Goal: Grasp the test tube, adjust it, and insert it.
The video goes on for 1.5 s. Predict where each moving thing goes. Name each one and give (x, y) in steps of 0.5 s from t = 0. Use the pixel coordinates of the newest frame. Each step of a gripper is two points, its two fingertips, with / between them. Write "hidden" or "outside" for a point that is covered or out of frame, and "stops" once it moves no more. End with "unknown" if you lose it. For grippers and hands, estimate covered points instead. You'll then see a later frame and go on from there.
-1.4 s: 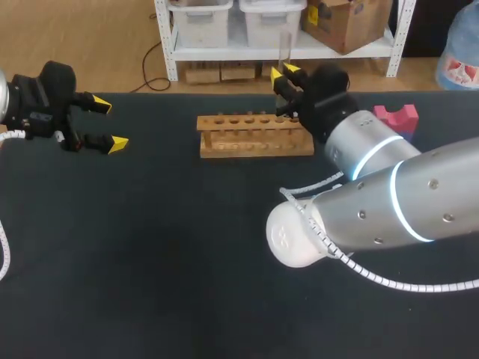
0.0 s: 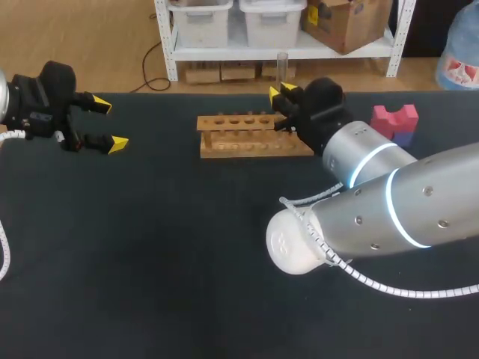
clear glass test tube: (281, 95) (283, 99) (279, 106) (279, 106)
robot's right gripper: (272, 90)/(281, 87) (275, 93)/(283, 90) (267, 95)/(292, 86) (264, 91)/(301, 79)

